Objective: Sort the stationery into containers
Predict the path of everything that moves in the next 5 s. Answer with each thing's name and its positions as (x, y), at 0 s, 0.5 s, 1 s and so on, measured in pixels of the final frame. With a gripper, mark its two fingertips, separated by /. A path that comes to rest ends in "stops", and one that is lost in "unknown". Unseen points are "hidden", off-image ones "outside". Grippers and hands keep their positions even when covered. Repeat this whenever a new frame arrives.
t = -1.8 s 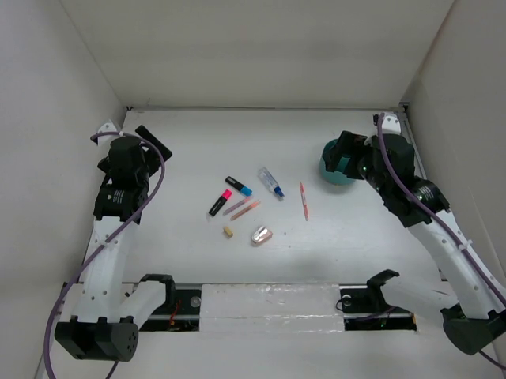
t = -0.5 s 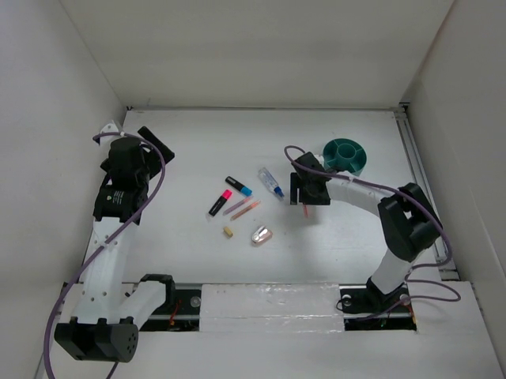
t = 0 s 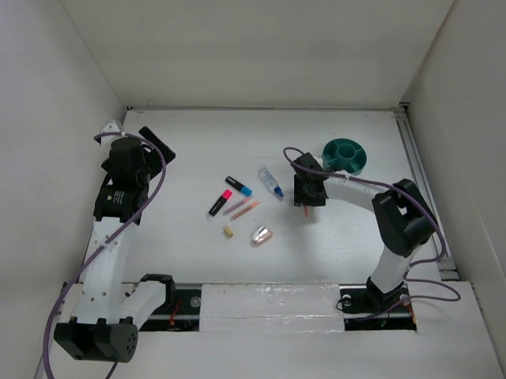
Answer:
thin orange pen: (304, 200) (298, 196) (293, 191) (290, 190) (292, 192) (294, 195) (295, 197) (295, 196) (297, 194) stops
robot's left gripper: (141, 167)/(166, 146) (141, 167)/(166, 146) (155, 183)/(177, 162) (172, 217)/(192, 197) (189, 219)/(212, 204) (193, 221)/(214, 208) (192, 230)/(213, 219) (191, 228)/(211, 217) (195, 223)/(208, 217) (199, 219)/(206, 216) (203, 217)/(204, 216)
robot's right gripper: (300, 205)/(313, 205) (305, 203)/(305, 203) (300, 200)/(300, 200) (291, 194)/(291, 194) (294, 196)/(294, 196) (296, 199)/(296, 198) (296, 199)/(296, 199) (297, 197)/(297, 197) (298, 195)/(298, 195) stops

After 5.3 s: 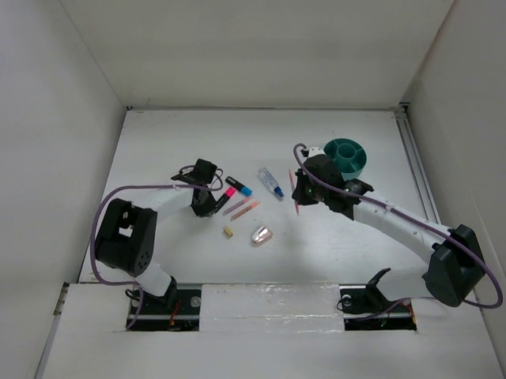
thin orange pen: (293, 193) (267, 201) (250, 201) (244, 198) (244, 196) stops
robot's left gripper: (210, 213)/(211, 212) (224, 165)/(225, 164) (232, 152)/(233, 151) (237, 157)/(238, 157) (238, 157)/(239, 157) (239, 156)/(240, 156) (240, 158)/(241, 158) (241, 161)/(242, 160) stops
robot's right gripper: (295, 195)/(295, 195) (267, 205)/(267, 205) (250, 205)/(250, 205) (243, 203)/(243, 203) (243, 201)/(243, 201) (247, 197)/(247, 197) (247, 199)/(247, 199) (248, 197)/(248, 197) stops

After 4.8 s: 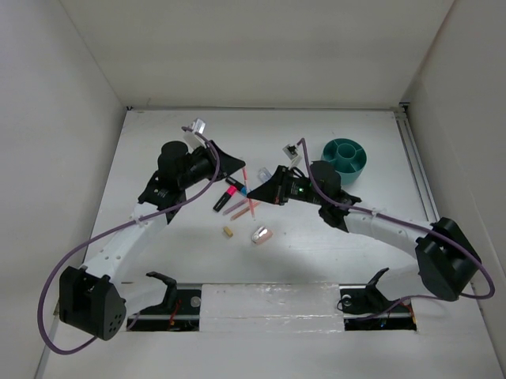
thin orange pen: (248, 194) (246, 192) (244, 189) (247, 189) (246, 188) (245, 185) (246, 182) (244, 183) (242, 183) (237, 182) (241, 174)
clear pen cap: hidden hidden (243, 163) (244, 164) (244, 163) (243, 160) (242, 158) (241, 159) (239, 160) (234, 160) (239, 153)
robot's left gripper: (242, 162)/(243, 162) (243, 161)/(243, 161) (243, 161)/(244, 160) (244, 163)/(245, 163) (244, 161)/(245, 161) (244, 159)/(245, 159) (243, 157)/(244, 157) (242, 157)/(243, 157) (240, 159)/(241, 159) (235, 170)/(247, 168) (219, 161)/(240, 156)
robot's right gripper: (248, 194)/(248, 194) (246, 192)/(246, 192) (243, 191)/(243, 191) (247, 190)/(247, 190) (246, 188)/(246, 188) (248, 185)/(248, 185) (246, 182)/(246, 182) (245, 183)/(245, 183) (242, 185)/(242, 185) (236, 187)/(236, 187) (240, 181)/(240, 181)

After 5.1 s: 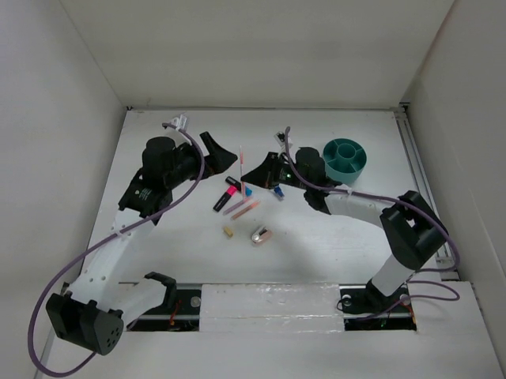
thin orange pen: (242, 173) (255, 167) (264, 163) (282, 144) (327, 119) (352, 121) (360, 127) (358, 130) (354, 132) (352, 133) (351, 138)
clear pen cap: (240, 152) (252, 149) (262, 145) (282, 127) (332, 103) (360, 105) (369, 112) (368, 114) (361, 115) (357, 115) (355, 121)
robot's left gripper: (213, 162)/(236, 155) (183, 175)/(210, 164) (180, 176)/(208, 164) (182, 177)/(209, 166) (187, 181)/(214, 171) stops
robot's right gripper: (242, 177)/(242, 177) (256, 173)/(256, 173) (263, 167)/(263, 167) (273, 155)/(273, 155) (327, 117)/(327, 117) (349, 124)/(350, 124) (357, 131)/(357, 131) (356, 133)/(356, 133) (354, 138)/(354, 138) (350, 135)/(351, 135) (350, 140)/(350, 140)

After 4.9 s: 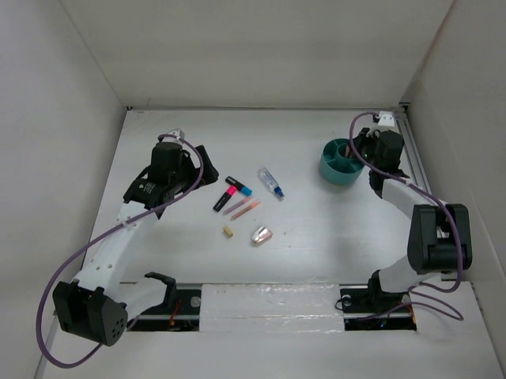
thin orange pen: (351, 137) (351, 140) (350, 145) stops
clear pen cap: (355, 119) (354, 124) hidden hidden hidden (357, 138) stops
robot's left gripper: (190, 182)/(217, 173) (191, 182)/(218, 173) (191, 182)/(218, 173) (190, 182)/(217, 173) (178, 184)/(205, 173) (166, 187)/(193, 172) (167, 187)/(194, 172) (167, 184)/(194, 168) stops
robot's right gripper: (350, 141)/(350, 141) (350, 143)/(350, 143) (346, 144)/(353, 145) (344, 137)/(355, 138) (299, 136)/(324, 133) (255, 178)/(271, 178) (238, 186)/(263, 195) (249, 195)/(266, 205) (250, 201)/(264, 209) (254, 198)/(265, 206) (258, 203)/(261, 204)

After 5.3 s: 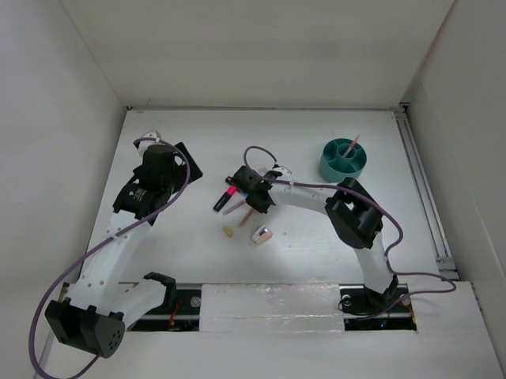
pastel orange marker: (250, 212) (255, 207) (280, 184) (330, 139) (346, 131) (346, 136) (346, 140) (348, 142) (347, 142) (346, 145) (345, 149)
robot's right gripper: (257, 203)/(260, 205) (259, 203)/(260, 204) (289, 168)/(289, 168) (336, 117)/(337, 117) (352, 111)/(352, 111) (348, 121)/(348, 121) (348, 125)/(348, 125) (347, 131)/(349, 131) (347, 128)/(349, 127) (344, 136)/(350, 135) (327, 129)/(338, 127)

